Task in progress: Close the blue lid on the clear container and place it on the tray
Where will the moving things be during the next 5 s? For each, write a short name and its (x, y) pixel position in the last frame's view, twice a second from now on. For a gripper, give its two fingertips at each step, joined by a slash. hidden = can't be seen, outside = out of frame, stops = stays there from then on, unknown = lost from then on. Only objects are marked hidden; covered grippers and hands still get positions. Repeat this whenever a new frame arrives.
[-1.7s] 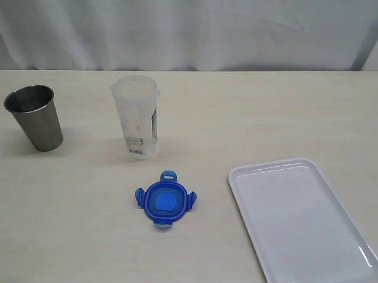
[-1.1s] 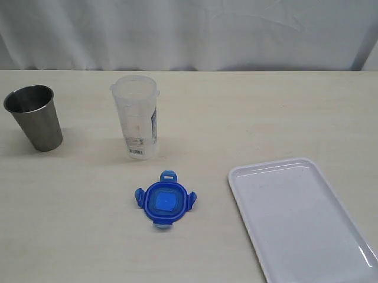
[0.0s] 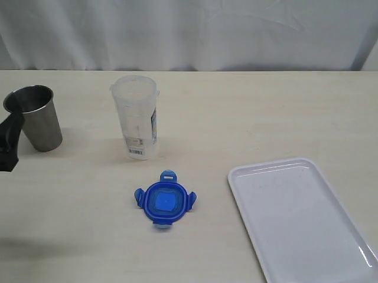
steel cup: (35, 117) (35, 117) (35, 117) (35, 117) (35, 117) (35, 117) (44, 118) (50, 99) (64, 72) (78, 58) (90, 56)
robot's left gripper: outside/(18, 113) outside/(52, 127) (10, 122)/(59, 130) (17, 117)/(64, 124) (21, 113)/(67, 120) (26, 111)/(69, 118) (39, 112)/(74, 120) (46, 96)/(80, 105) (57, 57)/(90, 68) (87, 47)/(118, 66) (87, 44)/(117, 71)

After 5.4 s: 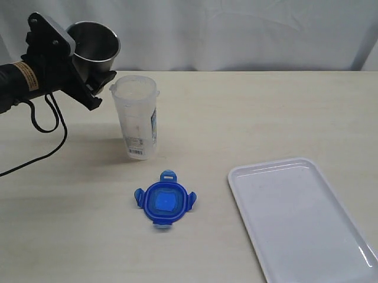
steel cup: (91, 56) (92, 57) (93, 57) (95, 58) (95, 59) (95, 59) (96, 60) (96, 60) (96, 59) (80, 47) (79, 48)
robot's left gripper: (88, 43)/(116, 73) (89, 41)/(114, 74) (89, 40)/(114, 76) (90, 39)/(112, 77) (91, 38)/(112, 77) (91, 38)/(111, 77) (92, 38)/(111, 78) (92, 38)/(110, 78) (92, 37)/(110, 78) (80, 36)/(110, 65) (71, 43)/(105, 52)

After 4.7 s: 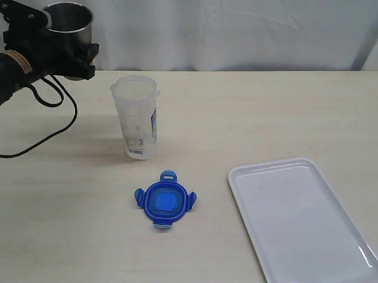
steel cup: (70, 40) (85, 54) (91, 60) (97, 66) (101, 70) (107, 73) (115, 74) stops
robot's left gripper: (65, 31)/(101, 47) (79, 49)/(111, 56) (91, 50)/(120, 56) (94, 58)/(122, 64) (95, 68)/(123, 73) (105, 71)/(132, 76) (109, 72)/(136, 78) (110, 75)/(139, 79) (109, 75)/(138, 80) (111, 76)/(140, 81) (111, 78)/(140, 83)

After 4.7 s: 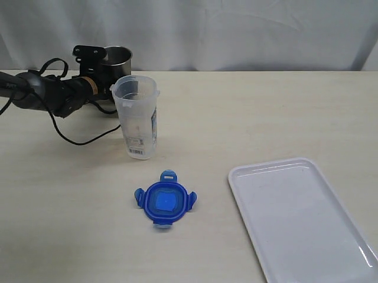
robot's left gripper: (110, 78)/(139, 83) (108, 79)/(137, 84) (106, 79)/(133, 86) (108, 78)/(135, 83) (106, 78)/(134, 84) (107, 79)/(139, 86) (103, 73)/(135, 81) (98, 81)/(130, 88) (89, 86)/(122, 93) (44, 88)/(85, 93) outside

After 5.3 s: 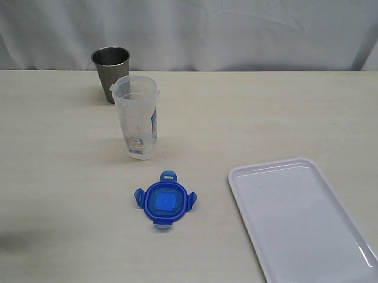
blue lid: (165, 200) (165, 200) (165, 200) (165, 200) (165, 200) (165, 200) (165, 208) (156, 208) (118, 209) (108, 220) (110, 223)
robot's left gripper: outside outside/(2, 160) (82, 192)/(105, 196) (109, 193)/(133, 199) (127, 190)/(150, 195) (137, 195)/(159, 200) (149, 200)/(153, 201) (150, 183)/(154, 186) (90, 197)/(94, 199) (86, 214)/(91, 215) (80, 216)/(96, 219)

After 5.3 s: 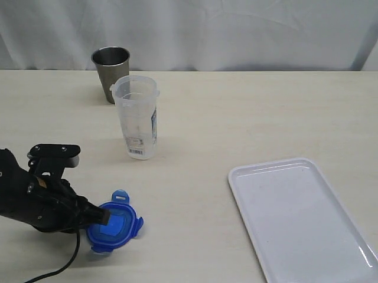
blue lid: (112, 223) (112, 223) (112, 223) (112, 223) (112, 223) (106, 223) (98, 205) (89, 136) (97, 34) (109, 6) (127, 26)
robot's left gripper: (79, 220)/(95, 223) (79, 215)/(95, 218) (79, 211)/(95, 214) (78, 212)/(94, 215) (79, 216)/(93, 219) (84, 215)/(88, 216) (82, 189)/(86, 191) (47, 121)/(51, 125) outside outside (120, 16)/(121, 21)

